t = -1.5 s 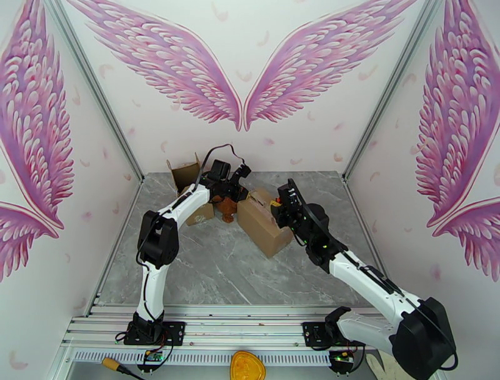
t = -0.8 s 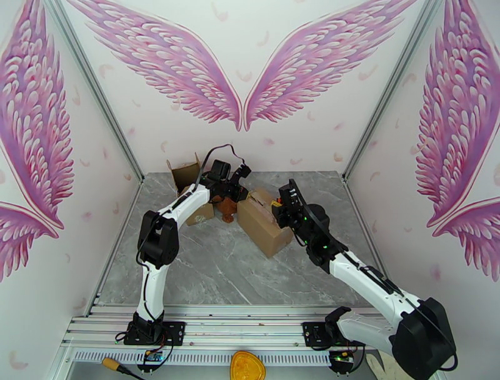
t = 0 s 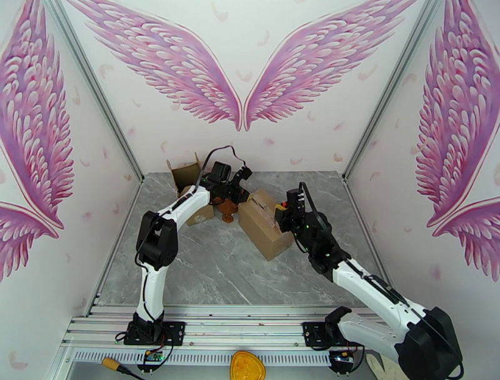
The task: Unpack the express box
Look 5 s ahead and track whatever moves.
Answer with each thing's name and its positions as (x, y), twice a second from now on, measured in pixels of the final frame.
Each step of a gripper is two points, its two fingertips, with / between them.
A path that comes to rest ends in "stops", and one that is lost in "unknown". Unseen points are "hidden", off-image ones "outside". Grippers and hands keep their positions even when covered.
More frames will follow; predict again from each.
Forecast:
red utility knife: (280, 210) (280, 212) (280, 213) (284, 216) (288, 218) (296, 218) (290, 220) (290, 222) (301, 226) (288, 220) (290, 220)
right gripper: (276, 210)/(280, 207) (276, 212)/(281, 209) (277, 213)/(281, 210) (279, 216)/(284, 213) (283, 218)/(288, 215) (291, 218)/(296, 214) (285, 220)/(290, 217) (285, 221)/(290, 218) (297, 225)/(302, 222) (284, 220)/(288, 217) (285, 220)/(290, 217)

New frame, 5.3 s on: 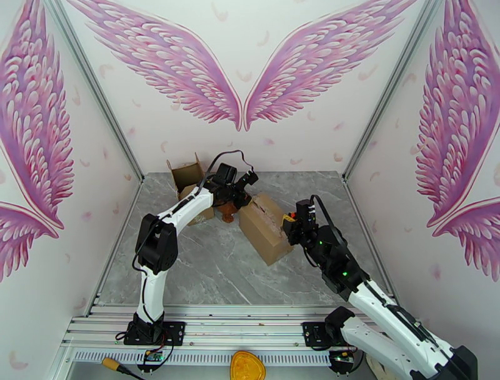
red utility knife: (288, 220) (287, 221) (287, 224) (283, 218) (276, 209) (272, 210) (276, 214) (281, 220) (286, 224) (292, 230) (292, 230)
right gripper: (284, 220)/(288, 217) (282, 221)/(287, 218) (283, 224)/(287, 220) (278, 218)/(283, 215) (272, 209)/(276, 206) (268, 210)/(273, 207) (271, 214)/(276, 211) (276, 220)/(281, 217) (280, 224)/(285, 221) (286, 230)/(291, 227) (287, 230)/(292, 226)

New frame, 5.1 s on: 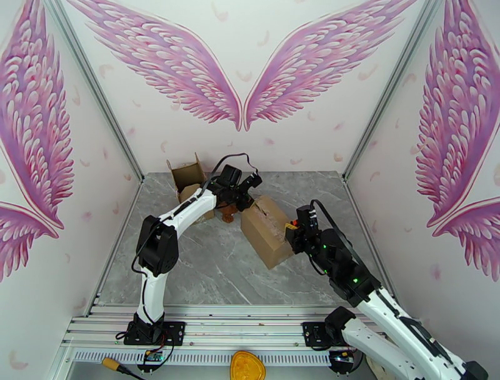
taped cardboard box: (270, 232) (266, 228) (253, 225) (254, 225) stops
red utility knife: (291, 229) (300, 224) (319, 225) (310, 223) (307, 221) stops
left gripper: (252, 207)/(255, 203) (247, 207)/(250, 203) (231, 210)/(234, 205) (248, 225)/(243, 197) (252, 232)/(250, 201) (254, 238)/(257, 208) (256, 239)/(261, 210) stops
right gripper: (287, 229)/(291, 226) (295, 223)/(299, 220) (314, 228)/(317, 222) (305, 226)/(307, 219) (302, 224)/(304, 218) stops

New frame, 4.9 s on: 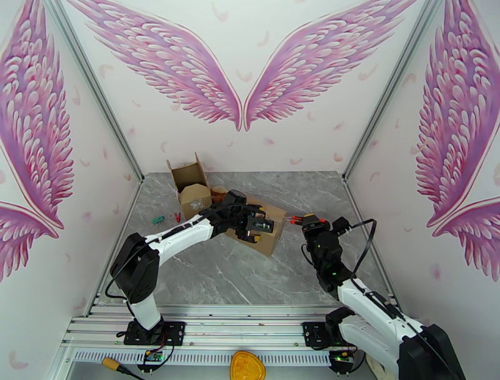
red utility knife: (305, 220) (306, 224) (302, 222) (298, 219) (297, 218) (295, 221) (292, 230) (304, 222) (308, 219) (305, 216) (303, 214)
left gripper: (260, 239)/(264, 210) (259, 240)/(266, 213) (259, 238)/(262, 210) (255, 236)/(259, 208) (254, 238)/(259, 210) (255, 237)/(259, 209) (256, 227)/(258, 200) (258, 229)/(260, 202) stops
right gripper: (301, 224)/(302, 217) (303, 228)/(305, 220) (300, 225)/(302, 218) (297, 222)/(298, 215) (297, 220)/(296, 213) (296, 223)/(293, 216) (293, 232)/(289, 226) (306, 225)/(304, 218) (309, 222)/(308, 215) (306, 220)/(305, 213) (304, 217)/(303, 210)

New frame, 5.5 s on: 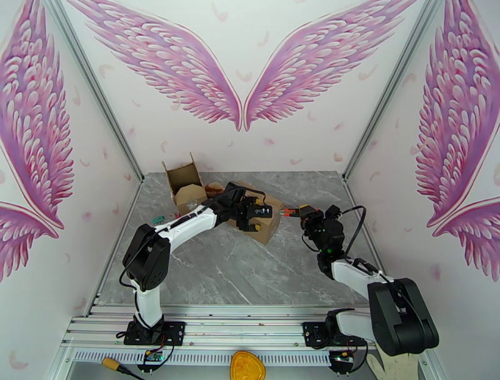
red utility knife: (298, 213) (295, 212) (289, 210) (286, 212) (287, 216) (296, 216) (295, 222) (280, 227) (279, 227) (294, 225) (300, 228)
left gripper: (260, 228)/(261, 202) (259, 226)/(259, 201) (256, 225)/(256, 201) (255, 229)/(257, 205) (255, 234)/(260, 210) (258, 227)/(258, 199) (252, 199)/(247, 179) (240, 176)/(234, 170) (242, 194)/(237, 189) (245, 199)/(242, 193) (248, 180)/(243, 174)
right gripper: (299, 216)/(299, 209) (296, 215)/(296, 208) (290, 213)/(289, 206) (288, 214)/(286, 207) (290, 217)/(286, 210) (300, 217)/(297, 210) (297, 223)/(294, 216) (280, 230)/(276, 225) (279, 229)/(276, 224) (295, 227)/(292, 222) (301, 231)/(297, 226)

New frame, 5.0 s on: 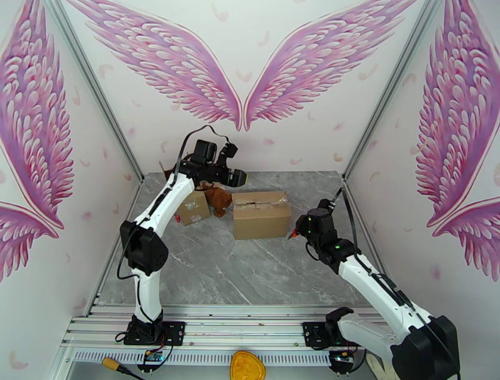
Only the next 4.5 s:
red utility knife: (300, 228) (282, 216) (277, 195) (270, 181) (296, 179) (303, 209) (304, 223) (306, 221) (308, 219) (310, 215)
left gripper: (248, 180)/(243, 174) (249, 195)/(245, 189) (248, 208)/(244, 202) (257, 222)/(254, 215) (251, 228)/(243, 207) (243, 211)/(233, 195) (243, 210)/(235, 193) (248, 222)/(245, 199) (253, 234)/(255, 204) (256, 239)/(261, 207)
right gripper: (301, 231)/(297, 226) (283, 217)/(279, 212) (278, 196)/(274, 191) (271, 182)/(267, 177) (296, 180)/(292, 176) (304, 211)/(300, 206) (305, 225)/(302, 219) (305, 224)/(303, 218) (305, 223)/(304, 216) (306, 219)/(306, 212)

